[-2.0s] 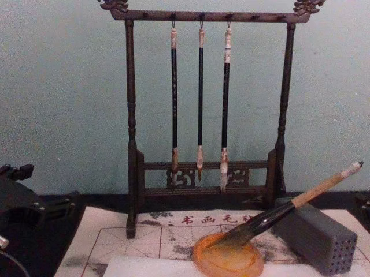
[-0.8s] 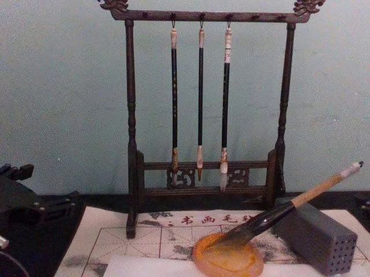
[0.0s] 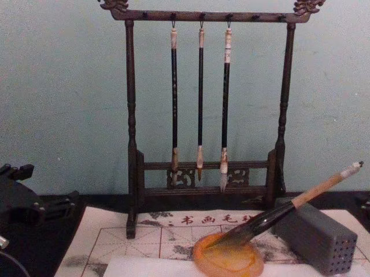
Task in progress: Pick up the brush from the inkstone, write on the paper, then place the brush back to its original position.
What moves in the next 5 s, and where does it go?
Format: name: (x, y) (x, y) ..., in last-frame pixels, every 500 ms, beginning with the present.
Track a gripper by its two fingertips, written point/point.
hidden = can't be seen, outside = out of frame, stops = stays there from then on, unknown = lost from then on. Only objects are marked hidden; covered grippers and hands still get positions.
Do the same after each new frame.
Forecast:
robot's right gripper: (359, 197)/outside (359, 197)/outside (350, 194)/outside (334, 179)/outside (327, 165)/(359, 188) (317, 166)/(347, 193) (309, 163)/(337, 191) (309, 161)/(334, 193) (307, 159)/(332, 192) (309, 158)/(333, 192) (311, 158)/(335, 193)

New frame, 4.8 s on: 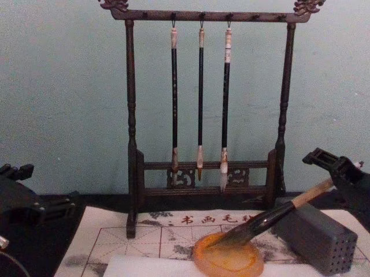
large calligraphy brush with wooden handle: (282, 210) (282, 210) (282, 210) (282, 210) (282, 209) (282, 204) (280, 183) (281, 180) (282, 176) (279, 170) (273, 164)
robot's right gripper: (311, 158)/(334, 192) (311, 158)/(335, 192) (314, 163)/(330, 187) (320, 171)/(326, 180) (321, 172)/(326, 179) (321, 167)/(325, 173) (311, 138)/(315, 144) (300, 122)/(306, 127) (302, 125)/(308, 129) (312, 117)/(319, 121) (302, 102)/(309, 105)

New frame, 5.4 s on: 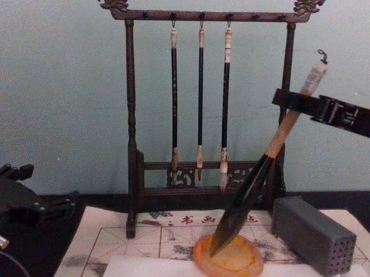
large calligraphy brush with wooden handle: (269, 158) (240, 178) (219, 193) (216, 205) (212, 217) (209, 229) (208, 235) (216, 238) (230, 234) (241, 212) (255, 182)
robot's right gripper: (278, 94)/(284, 95) (236, 109)/(241, 109) (218, 119)/(223, 118) (207, 131)/(212, 129) (206, 145)/(211, 143) (202, 154)/(208, 151) (201, 159)/(207, 156) (209, 163)/(214, 160) (221, 160)/(227, 157) (236, 153)/(241, 149) (254, 106)/(259, 104)

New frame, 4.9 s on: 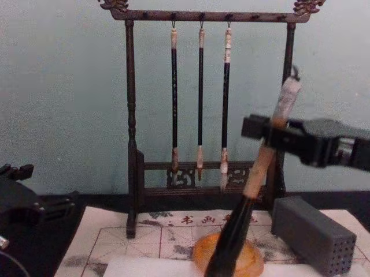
large calligraphy brush with wooden handle: (250, 194) (268, 154) (282, 149) (276, 168) (274, 176) (272, 181) (271, 186) (272, 190) (275, 194) (275, 197) (276, 198)
robot's right gripper: (247, 121)/(253, 118) (283, 73)/(288, 74) (299, 90)/(305, 93) (298, 116)/(303, 120) (297, 129)/(302, 134) (296, 134)/(301, 140) (295, 140)/(300, 145) (297, 144)/(303, 149) (302, 149)/(307, 154) (303, 152)/(308, 157) (299, 150)/(309, 159)

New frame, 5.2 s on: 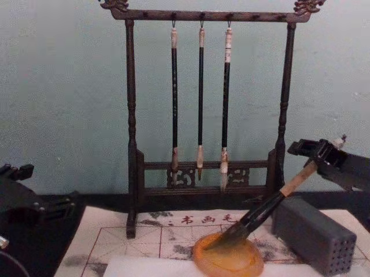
large calligraphy brush with wooden handle: (276, 199) (279, 203) (279, 205) (280, 208) stops
robot's right gripper: (296, 147)/(311, 161) (290, 141)/(317, 167) (292, 141)/(320, 169) (300, 150)/(328, 178) (305, 158)/(333, 188) (317, 159)/(344, 193) (324, 165)/(357, 197) (305, 205)/(351, 199) (304, 223)/(351, 205) stops

